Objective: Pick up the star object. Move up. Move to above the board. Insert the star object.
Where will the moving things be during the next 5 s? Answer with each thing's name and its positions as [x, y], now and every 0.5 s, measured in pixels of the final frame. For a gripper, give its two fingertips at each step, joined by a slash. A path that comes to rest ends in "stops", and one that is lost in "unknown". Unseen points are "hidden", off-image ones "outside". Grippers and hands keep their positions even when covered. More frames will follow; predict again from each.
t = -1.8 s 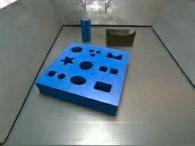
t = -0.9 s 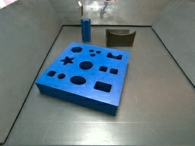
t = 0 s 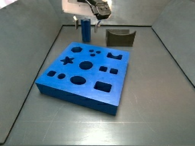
blue star-shaped peg: [86, 30] [86, 30] [86, 29] [86, 28] [87, 25] [90, 15] [92, 8] [93, 2] [93, 0] hidden hidden
gripper: [96, 32]/[79, 30] [90, 31]/[82, 30] [91, 31]/[83, 30] [91, 30]/[83, 29] [91, 28]/[84, 27] [95, 17]/[87, 16] [97, 2]/[89, 1] outside outside outside outside

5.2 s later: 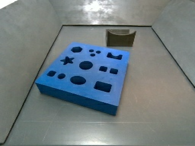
blue star-shaped peg: hidden [83, 2] [79, 16] [74, 30] [71, 41] [68, 44] [66, 46] [65, 47] [65, 49] [66, 52] [66, 56]
gripper: outside outside [91, 20]/[76, 21] [88, 34]/[75, 35] [79, 43]/[66, 44] [78, 45]/[65, 46] [75, 47]/[63, 49] [74, 48]/[61, 49] [75, 49]/[62, 50] [74, 52]/[61, 53] [73, 59]/[61, 61]

